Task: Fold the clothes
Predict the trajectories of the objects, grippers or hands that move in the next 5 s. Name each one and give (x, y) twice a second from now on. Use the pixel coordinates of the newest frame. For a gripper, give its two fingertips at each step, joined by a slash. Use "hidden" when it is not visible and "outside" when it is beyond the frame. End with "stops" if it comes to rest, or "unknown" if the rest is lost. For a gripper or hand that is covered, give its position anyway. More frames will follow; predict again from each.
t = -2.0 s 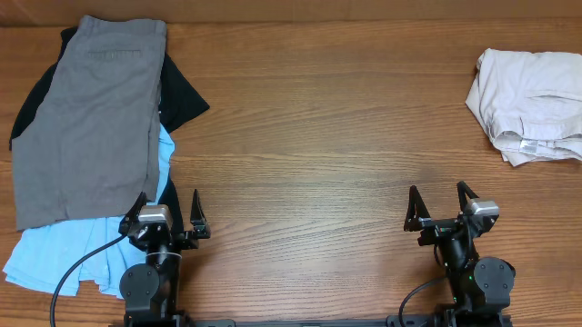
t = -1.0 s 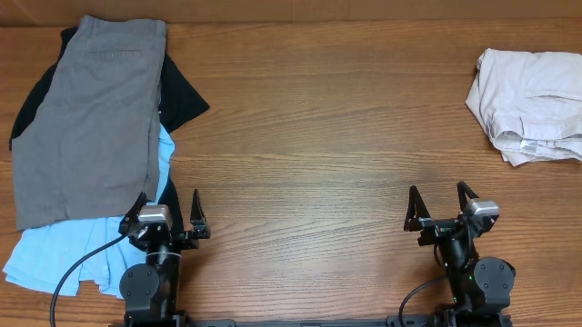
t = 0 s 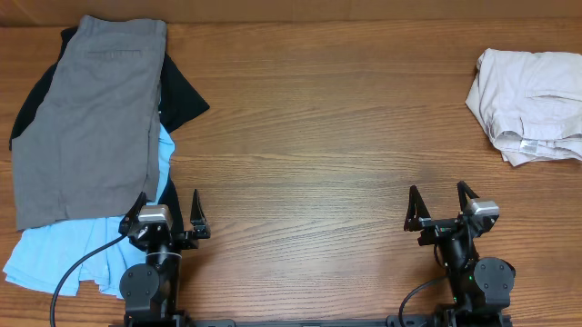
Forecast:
robot's left gripper: (147, 194)/(196, 191) (146, 194)/(195, 191) (148, 194)/(197, 192) (141, 183)/(194, 183) (150, 112)/(202, 116) (153, 92)/(195, 96) (146, 112)/(167, 111) (141, 124)/(160, 124) (145, 133)/(162, 133) (137, 138)/(144, 138) (142, 133)/(143, 133)
robot's right gripper: (413, 187)/(459, 184) (416, 185)/(462, 180) (406, 188)/(451, 176) (405, 168)/(452, 149) (386, 97)/(422, 89) (372, 94)/(402, 90) (322, 117)/(346, 111) (281, 133)/(303, 126) (275, 136)/(298, 129) (278, 136)/(302, 128) (296, 130)/(317, 126)

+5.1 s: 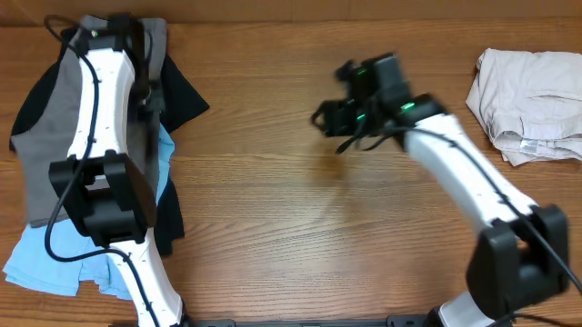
gray shorts: (96, 125) (162, 117) (218, 117) (274, 116) (282, 121) (282, 121) (282, 121) (282, 121) (286, 126) (345, 153) (346, 153)
robot's left gripper: (147, 120)/(147, 120) (317, 75)/(318, 75) (383, 130)/(404, 140) (343, 69)/(384, 80) (248, 48)/(291, 50) (234, 45)/(279, 49) (233, 47)/(278, 52) (233, 49)/(277, 54) stops
robot's right gripper: (315, 120)/(335, 119) (434, 74)/(456, 85) (470, 75)/(495, 92) (467, 84)/(499, 106) (425, 151)/(443, 165) (388, 164)/(407, 170) (375, 161)/(397, 161) (369, 162)/(388, 159) (389, 176)/(389, 176) (466, 181)/(467, 182) (471, 183)/(481, 193)

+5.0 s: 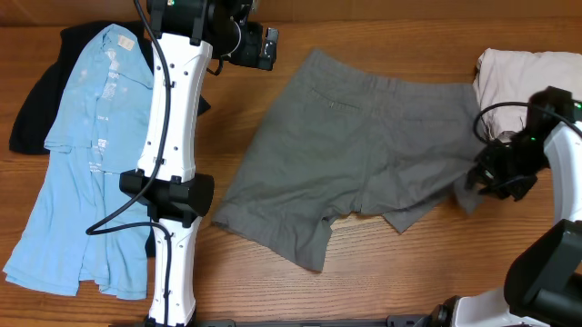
gray shorts: (346, 153) (347, 153) (347, 153) (347, 153) (347, 153) (342, 149) (314, 126) (297, 113) (297, 113) (298, 114) (307, 120)
robot's left gripper: (230, 51)/(275, 57) (255, 49)/(293, 59) (292, 71)/(320, 87) (297, 76)/(297, 76) (282, 74)/(304, 83) (304, 83)/(304, 83) (258, 35)/(258, 35) (211, 32)/(243, 30) (199, 16)/(240, 14) (197, 29)/(238, 28) (194, 29)/(236, 28)
robot's right gripper: (471, 183)/(481, 193) (490, 188)/(496, 196) (464, 175)/(472, 182) (450, 169)/(459, 176) (434, 160)/(453, 173) (434, 158)/(454, 171) (425, 160)/(445, 172) (383, 161)/(404, 168) (341, 177)/(363, 180) (345, 182)/(346, 182) (391, 231)/(391, 231)

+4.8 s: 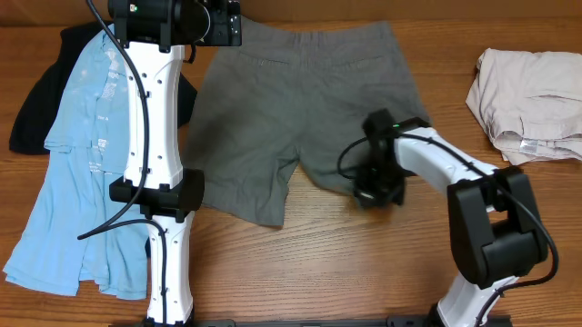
gray shorts: (300, 115) (316, 128) (319, 131) (322, 133) (323, 133) (333, 138) (348, 145) (350, 145) (350, 145) (350, 147) (334, 151)
robot's left gripper: (196, 29)/(237, 28) (194, 32)/(236, 31) (197, 35)/(238, 36) (196, 37)/(239, 39) (195, 41)/(238, 42) (195, 42)/(239, 44) (200, 53)/(242, 55) (221, 39)/(256, 45) (232, 57)/(262, 64) (248, 73)/(254, 74) (209, 101)/(211, 101)
robot's right gripper: (370, 211)/(370, 211) (400, 237)/(400, 237) (392, 221)/(419, 234) (359, 163)/(397, 176) (363, 183)/(401, 197) (406, 179)/(442, 201) (440, 173)/(474, 200) (424, 118)/(463, 143) (406, 116)/(446, 137) (406, 115)/(446, 136) (399, 112)/(440, 132)

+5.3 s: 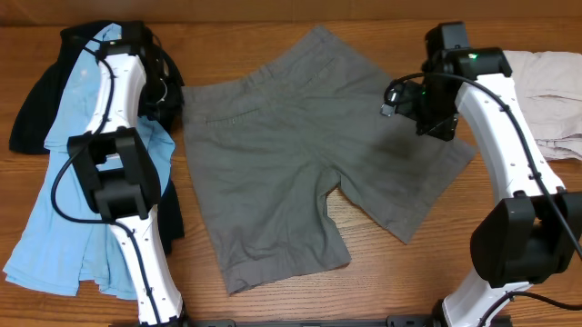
gray shorts: (312, 154) (312, 154) (311, 154) (310, 151) (311, 145) (324, 139) (329, 139) (330, 140) (330, 140) (326, 140) (322, 141)
robot's left gripper: (170, 116)/(181, 112) (149, 65)/(185, 59) (193, 63)/(229, 67) (210, 74)/(245, 79) (211, 69)/(245, 74) (211, 65)/(246, 70) (224, 68)/(255, 73) (238, 90)/(265, 97) (241, 101)/(260, 108) (223, 109)/(247, 109) (212, 111)/(235, 105)
robot's right gripper: (383, 114)/(424, 132) (377, 152)/(418, 170) (378, 177)/(415, 195) (387, 154)/(421, 174) (396, 112)/(428, 132) (411, 85)/(441, 106) (425, 112)/(462, 132) (421, 122)/(459, 143) (415, 121)/(452, 141) stops

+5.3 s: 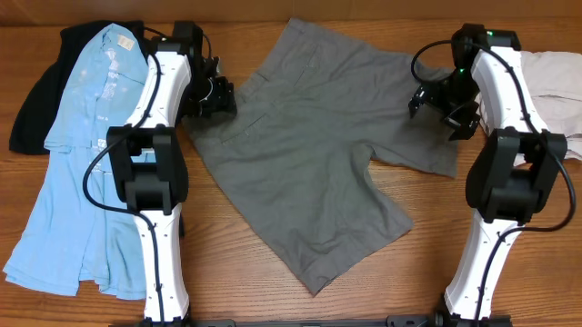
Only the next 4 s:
gray shorts: (319, 142) (319, 142) (319, 142) (319, 142) (319, 142) (325, 145) (352, 161) (359, 163) (367, 166)
robot's left gripper: (211, 114)/(235, 109) (194, 60)/(229, 61) (186, 84)/(220, 87) (176, 106)/(229, 113) (191, 92)/(249, 101) (204, 102)/(256, 111) (208, 103)/(258, 112) (211, 99)/(261, 108) (245, 93)/(284, 107)
robot's right gripper: (414, 117)/(450, 138) (416, 110)/(462, 131) (388, 138)/(436, 153) (393, 177)/(441, 193) (372, 190)/(413, 199) (386, 211)/(391, 212) (434, 222)/(435, 222) (463, 165)/(487, 197) (453, 156)/(480, 187)

